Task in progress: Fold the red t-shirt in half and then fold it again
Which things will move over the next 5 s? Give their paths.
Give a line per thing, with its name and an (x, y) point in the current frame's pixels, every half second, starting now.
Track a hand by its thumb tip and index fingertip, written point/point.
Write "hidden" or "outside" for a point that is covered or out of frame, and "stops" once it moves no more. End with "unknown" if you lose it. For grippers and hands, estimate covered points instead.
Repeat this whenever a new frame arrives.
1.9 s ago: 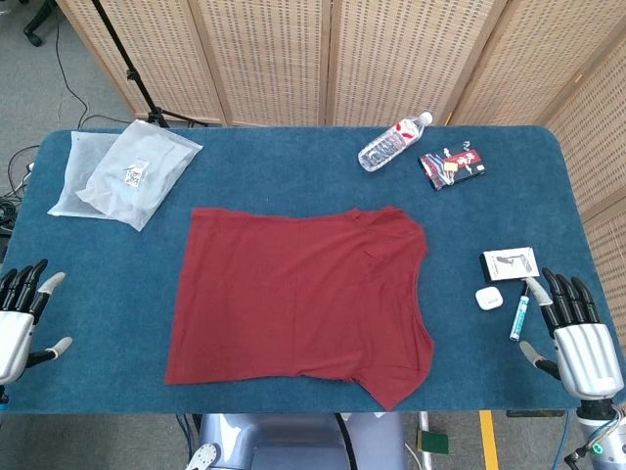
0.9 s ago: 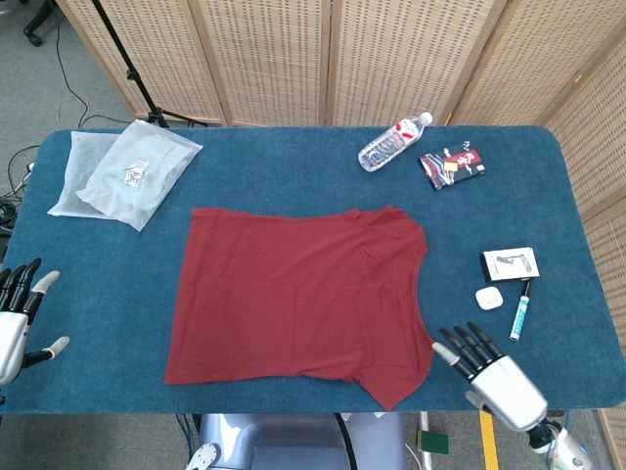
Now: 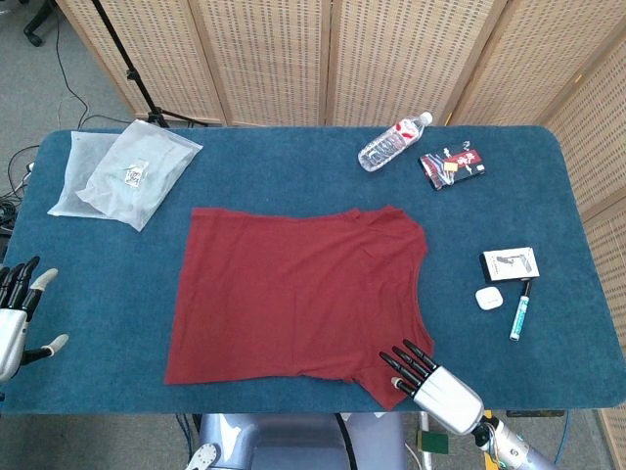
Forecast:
left robot hand: (66, 337)/(56, 270) (66, 336)/(56, 269) (66, 336)/(56, 270) (82, 345)/(79, 281) (115, 371)/(129, 315) (148, 389)/(167, 352) (161, 386)/(177, 352) (170, 382)/(185, 352) (176, 379)/(189, 354) (178, 377)/(191, 352) (176, 357)/(191, 351)
right robot hand: (410, 398)/(393, 381) (399, 391)/(385, 378) (395, 384)/(385, 375) (394, 382)/(387, 375) (395, 381)/(388, 376) (397, 379)/(389, 373) stops

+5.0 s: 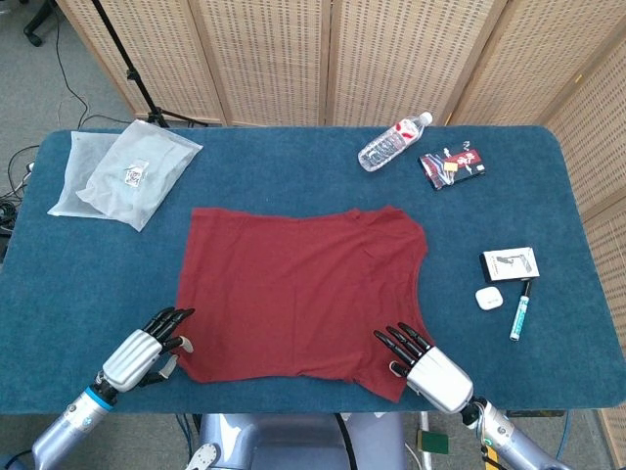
red t-shirt: (301, 299) (301, 299) (301, 299) (300, 310) (297, 333) (294, 359) (292, 373) (293, 363) (294, 339) (294, 324) (294, 320)
left robot hand: (176, 357)/(191, 351) (175, 356)/(183, 359) (173, 357)/(180, 362) (165, 378)/(173, 383) (155, 405)/(162, 410) (144, 432)/(151, 438) (140, 442)/(147, 448) (149, 404)/(156, 410) (153, 331)/(159, 339) (163, 291)/(169, 297) (168, 280)/(174, 287)
right robot hand: (400, 378)/(392, 370) (400, 378)/(392, 370) (402, 381)/(393, 374) (403, 410)/(394, 405) (407, 446)/(398, 441) (413, 468)/(403, 464) (415, 468)/(406, 468) (415, 448)/(404, 443) (408, 365)/(397, 359) (403, 311)/(393, 303) (401, 294)/(392, 286)

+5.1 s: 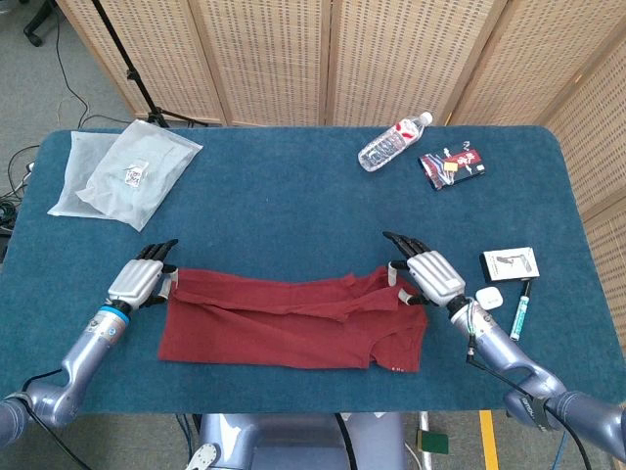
left robot hand: (169, 279)/(175, 286) (168, 277)/(177, 243) (161, 272)/(168, 229) (155, 273)/(162, 230) (152, 276)/(162, 234) (165, 283)/(178, 242) (179, 291)/(190, 255) (181, 290)/(190, 263) (182, 289)/(190, 265) (184, 291)/(191, 268) (183, 292)/(187, 282)
right robot hand: (401, 292)/(392, 284) (403, 284)/(395, 276) (407, 274)/(399, 266) (413, 277)/(408, 248) (430, 286)/(423, 222) (461, 324)/(452, 259) (475, 348)/(469, 284) stops

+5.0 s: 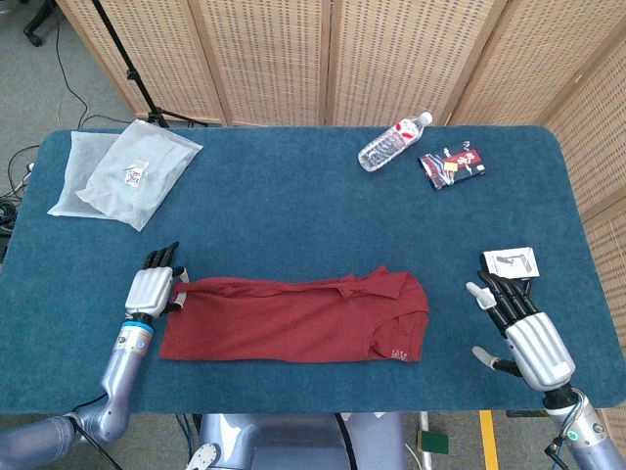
red t-shirt: (295, 318) (294, 318) (251, 303) (162, 281) (145, 278) (157, 279) (183, 278) (197, 279) (201, 279) stops
left robot hand: (183, 292)/(187, 282) (180, 289)/(184, 279) (133, 267)/(137, 258) (43, 247)/(44, 236) (34, 249)/(36, 238) (94, 251)/(97, 238) (148, 248)/(153, 234) (190, 252)/(196, 239) (213, 253)/(220, 241) (228, 257)/(236, 235) (239, 261)/(249, 215)
right robot hand: (474, 349)/(468, 285) (474, 348)/(468, 284) (474, 349)/(469, 284) (471, 351)/(464, 286) (473, 349)/(467, 285) (476, 349)/(470, 284) (479, 347)/(474, 282) (480, 346)/(476, 281) (481, 346)/(478, 279) stops

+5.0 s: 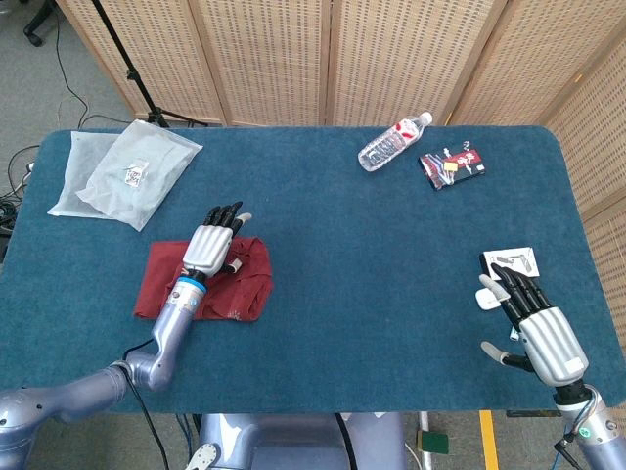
left robot hand: (239, 261)/(249, 215) (242, 257)/(246, 202) (213, 247)/(214, 185) (140, 275)/(138, 221) (160, 284)/(171, 234) (176, 284)/(186, 257) (179, 288)/(190, 267) (183, 286)/(193, 276) (185, 283)/(195, 276) (208, 287)/(219, 282) (235, 305)/(246, 301)
right robot hand: (483, 344)/(481, 277) (482, 346)/(480, 278) (480, 348)/(475, 282) (475, 352)/(468, 286) stops

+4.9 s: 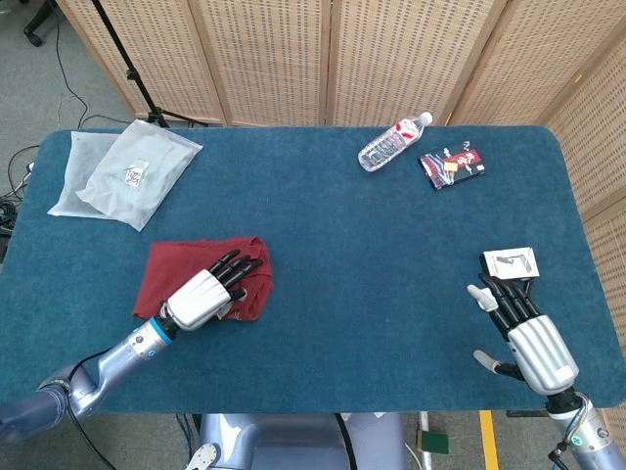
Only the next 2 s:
left robot hand: (233, 303)/(244, 299) (246, 312)/(256, 309) (250, 319)/(269, 309) (256, 311)/(286, 291) (201, 295)/(216, 247)

